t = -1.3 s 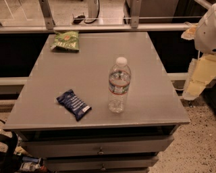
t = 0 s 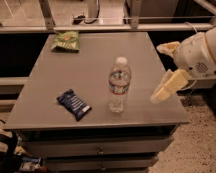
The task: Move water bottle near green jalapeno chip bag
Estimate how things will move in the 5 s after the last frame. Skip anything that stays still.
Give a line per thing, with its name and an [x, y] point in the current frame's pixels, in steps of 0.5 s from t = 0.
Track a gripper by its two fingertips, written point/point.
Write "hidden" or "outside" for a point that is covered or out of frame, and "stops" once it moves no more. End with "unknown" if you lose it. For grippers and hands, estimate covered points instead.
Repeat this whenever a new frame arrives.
clear plastic water bottle: [119, 85] [119, 85] [119, 85] [119, 85] [118, 84] [117, 84] [122, 74] [129, 61] [128, 48] [124, 35] [119, 22]
white robot gripper with yellow fingers: [153, 101]/[158, 48] [141, 101]/[143, 51] [129, 102]/[128, 54] [117, 96]/[119, 65] [111, 88]/[115, 70] [110, 87]/[113, 70] [114, 76]/[118, 61] [121, 60]/[125, 48] [121, 46]/[124, 36] [117, 34]/[119, 24] [112, 21]/[115, 13]

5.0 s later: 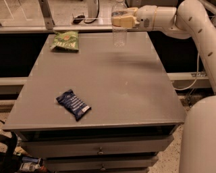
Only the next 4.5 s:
clear plastic water bottle: [119, 22] [109, 23] [98, 24] [91, 26] [91, 30] [89, 31] [88, 32] stops
white robot gripper with yellow fingers: [112, 21]/[115, 13] [102, 21]/[104, 14] [91, 22]/[93, 15] [84, 23]/[86, 17] [84, 28]/[86, 21] [82, 29]/[84, 22] [80, 29]/[83, 22] [79, 30]/[81, 23] stops

